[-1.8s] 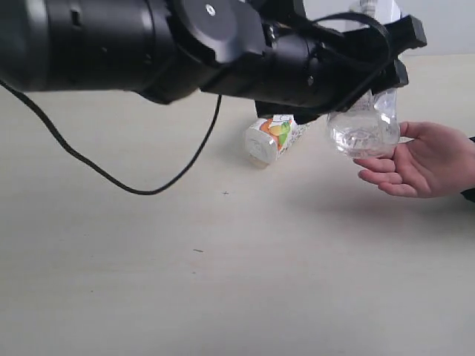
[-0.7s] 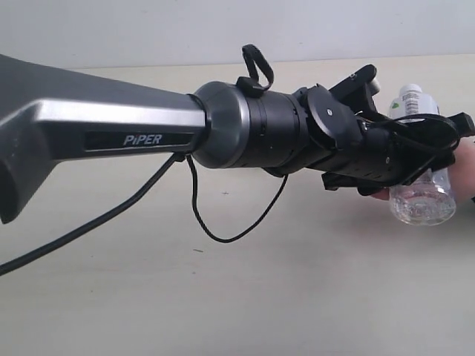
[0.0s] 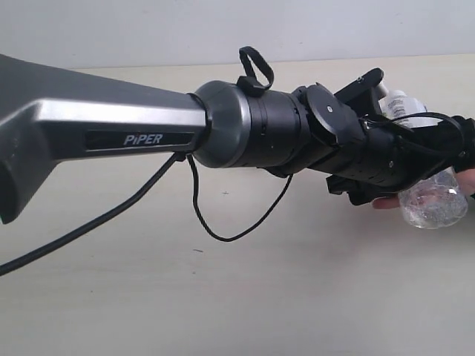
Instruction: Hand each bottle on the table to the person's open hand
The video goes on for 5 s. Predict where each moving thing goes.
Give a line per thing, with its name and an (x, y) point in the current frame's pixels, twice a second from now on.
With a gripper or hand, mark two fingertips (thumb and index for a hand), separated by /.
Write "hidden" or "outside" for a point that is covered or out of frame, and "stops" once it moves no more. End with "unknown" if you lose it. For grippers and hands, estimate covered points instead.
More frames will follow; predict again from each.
clear water bottle: (420, 162) (430, 157) (470, 110) hidden hidden hidden hidden hidden hidden hidden hidden
person's hand: (445, 141)/(373, 203) (454, 133)/(355, 186) (427, 99)/(432, 138) outside outside outside (413, 116)/(389, 139) (393, 125)/(357, 139) (394, 124)/(358, 136) stops
robot's left gripper: (418, 197)/outside (399, 182)/outside (392, 105)/(447, 104) (311, 117)/(312, 118) (247, 113)/(248, 114) (236, 86)/(237, 87) (238, 84)/(239, 85) (268, 59)/(268, 60) (270, 109)/(271, 109) (287, 98)/(287, 99) (266, 86)/(313, 118)

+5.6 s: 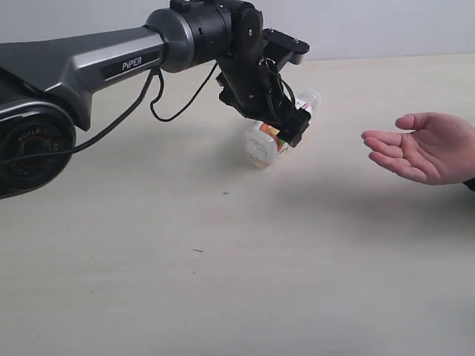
bottle with fruit label: (281, 127) (281, 127) (284, 125) (291, 117) (315, 95) (325, 68) (336, 41) (368, 50) (419, 71) (438, 88) (435, 109)
robot's left gripper: (264, 113)/(309, 145) (265, 127)/(307, 157) (272, 132)/(300, 152) (278, 125)/(307, 146) (299, 104)/(331, 127) (327, 62)/(369, 89) (309, 7)/(353, 48) (359, 54)/(418, 77) (398, 115)/(464, 127) (425, 140)/outside (427, 148)/outside

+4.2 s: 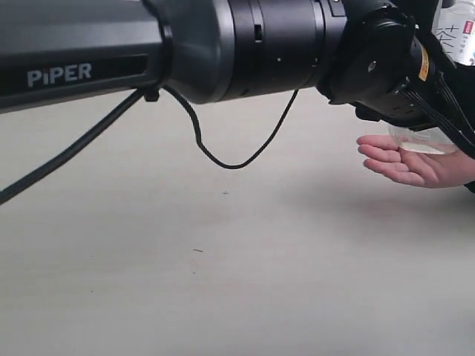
bottle with fruit label: (439, 76) (436, 96) (431, 117) (419, 135) (417, 130) (416, 129) hidden hidden hidden hidden hidden
person's hand: (395, 123)/(357, 140) (395, 123)/(358, 141) (401, 124)/(359, 144) (427, 126)/(362, 155) (443, 124)/(362, 160) (443, 124)/(355, 165) outside outside outside outside outside
robot's left gripper: (432, 113)/outside (426, 148)/outside (426, 149)/outside (411, 173)/(472, 181) (402, 169)/outside (397, 157)/outside (386, 102)/outside (354, 115)/(354, 116) (141, 139)/(142, 140) (139, 144)/(140, 144) outside

